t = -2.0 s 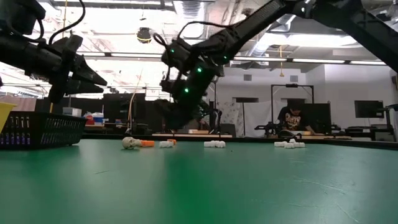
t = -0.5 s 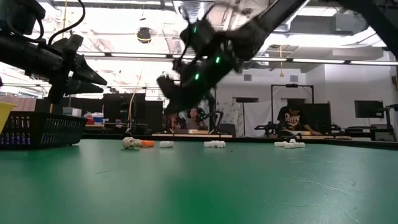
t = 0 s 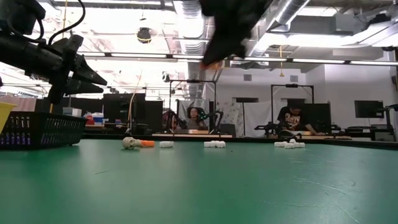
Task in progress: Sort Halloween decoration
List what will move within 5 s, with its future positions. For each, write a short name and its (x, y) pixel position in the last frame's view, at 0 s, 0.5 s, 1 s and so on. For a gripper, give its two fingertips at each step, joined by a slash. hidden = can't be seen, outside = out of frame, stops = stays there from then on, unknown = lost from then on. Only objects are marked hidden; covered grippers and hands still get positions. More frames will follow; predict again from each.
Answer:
orange bone-shaped piece: (209, 66) (381, 2) hidden hidden hidden hidden hidden hidden hidden hidden hidden
robot's right gripper: (201, 67)/(201, 68) outside outside outside outside outside/(336, 22) (200, 28)/(204, 38) (138, 59)/(144, 60) (134, 85)/(139, 87) (156, 100)/(160, 101) (153, 100)/(157, 100)

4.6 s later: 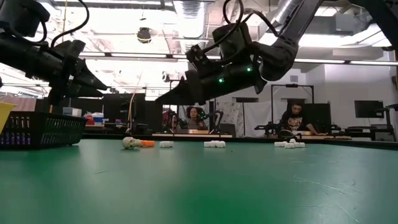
robot's right gripper: (156, 101)/(160, 101) (151, 106)/(155, 105) (137, 123)/(141, 122) (130, 156)/(134, 154) (137, 160)/(138, 159) (142, 97)/(142, 97) (173, 15)/(172, 17) outside outside outside outside

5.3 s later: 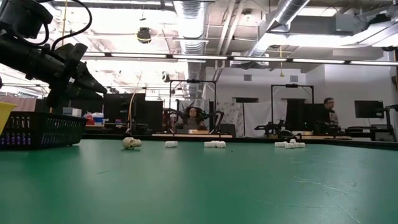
robot's right gripper: outside outside outside (124, 63)/(127, 64) (118, 79)/(118, 81) (146, 85)/(147, 88) (142, 96)/(147, 101) (141, 100)/(148, 102) (121, 125)/(131, 124) (103, 149)/(115, 146) (108, 162)/(115, 161)

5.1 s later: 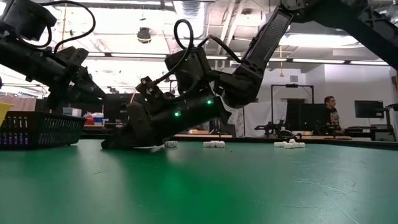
robot's right gripper: (110, 162)/(115, 161) (107, 145)/(112, 145) (156, 111)/(157, 113) outside outside outside (306, 22)/(314, 25) (248, 62)/(256, 58) (176, 68)/(180, 71) (161, 107)/(167, 106) (154, 142)/(158, 140)

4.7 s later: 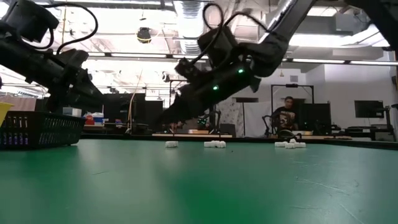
white bone-shaped piece: (172, 144) (170, 144) (169, 144) (167, 144) (131, 107) (92, 56) (48, 16) hidden hidden hidden hidden
robot's right gripper: (155, 122)/(160, 120) (162, 152)/(165, 148) (178, 162)/(180, 159) (175, 157)/(176, 156) (139, 118)/(140, 118) (92, 59)/(94, 60) (69, 13)/(71, 15) outside outside outside (154, 57)/(148, 69)

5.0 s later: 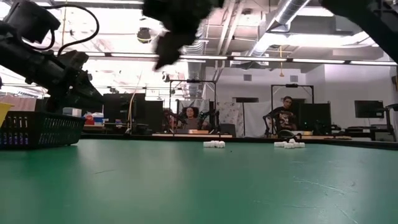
white bone-shaped piece: (210, 144) (210, 144) (210, 144) (209, 144) (206, 144) (189, 135) (146, 85) (63, 36) hidden hidden hidden
robot's right gripper: (154, 57)/(148, 69) (229, 94)/(227, 96) (220, 129)/(222, 128) (210, 160)/(216, 157) (213, 160)/(217, 158) (197, 144)/(198, 143) (150, 94)/(151, 95) (83, 37)/(85, 39) outside outside (61, 46)/(67, 50)

